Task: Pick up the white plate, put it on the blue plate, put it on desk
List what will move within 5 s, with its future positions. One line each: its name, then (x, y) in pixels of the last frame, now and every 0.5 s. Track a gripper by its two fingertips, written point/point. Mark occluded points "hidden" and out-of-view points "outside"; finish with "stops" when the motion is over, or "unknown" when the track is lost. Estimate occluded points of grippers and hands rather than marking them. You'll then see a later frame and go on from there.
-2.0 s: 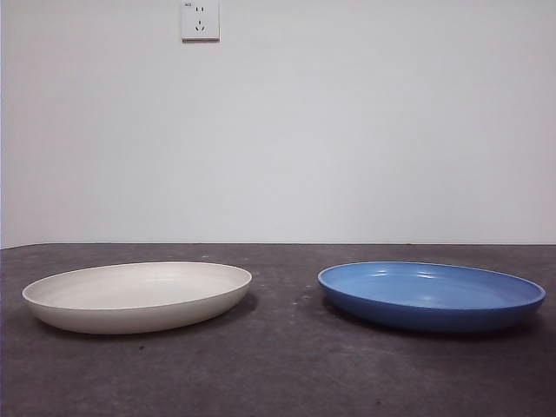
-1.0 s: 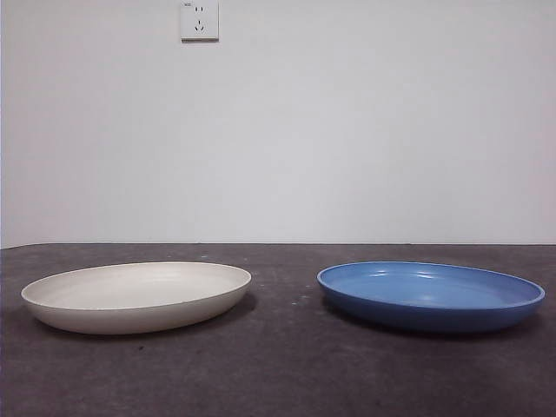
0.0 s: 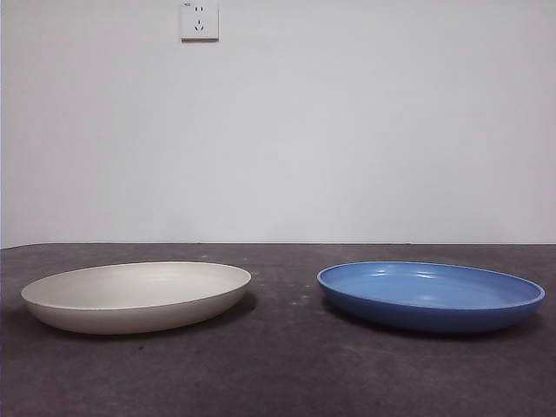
white plate: (136, 297) (136, 297) (136, 297) (136, 297) (136, 297) (136, 297) (136, 297) (137, 295) (184, 191) (291, 149) (386, 194)
left gripper: outside outside (0, 54)/(19, 42) (0, 149)/(60, 139) (21, 231)/(88, 221) (30, 277)/(91, 270) (48, 286)/(68, 288) (56, 279)/(66, 283) (102, 174)/(109, 177) (199, 141)/(208, 139) (286, 186)/(294, 182)

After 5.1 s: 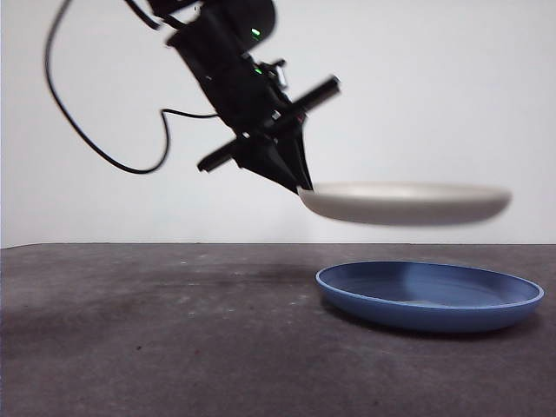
white plate: (405, 203) (422, 263) (433, 273) (430, 284) stops
left gripper: (303, 195)/(311, 191) (316, 243)/(324, 241) (324, 252)/(333, 252) (319, 261)/(355, 256) (319, 229)/(358, 217) (260, 119)/(296, 105) (157, 26)/(196, 21) (116, 5)/(156, 0) (118, 13)/(156, 0) stops

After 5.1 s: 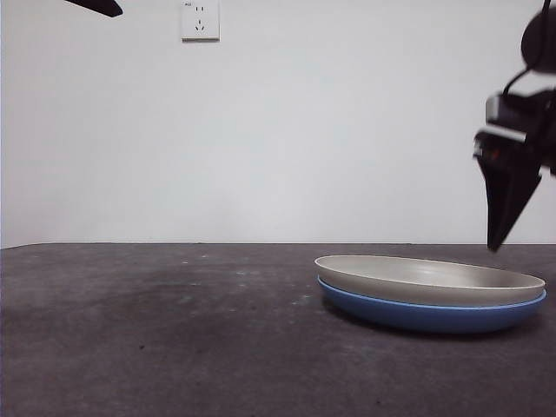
white plate: (430, 284) (430, 284) (429, 284) (427, 275) (404, 227) (330, 201) (285, 227) (272, 272) (268, 278) stops
blue plate: (431, 297) (431, 297) (430, 297) (430, 289) (407, 241) (332, 216) (288, 242) (276, 286) (270, 290) stops
right gripper: (493, 251)/(554, 262) (503, 284)/(549, 293) (511, 290)/(536, 295) (508, 272)/(524, 272) (484, 215)/(499, 213) (414, 197)/(427, 197) (371, 226)/(384, 227) (357, 270)/(370, 270) (339, 271)/(368, 282) (346, 221)/(384, 239) (379, 111)/(418, 137)

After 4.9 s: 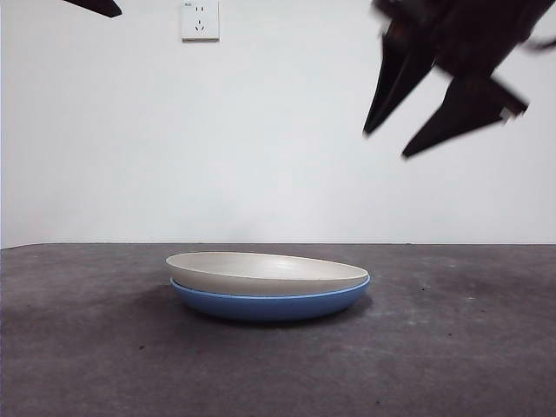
right gripper: (366, 135)/(404, 156) (432, 22)/(470, 64) (460, 0)/(498, 38) (462, 0)/(493, 32) (469, 0)/(481, 16) stops

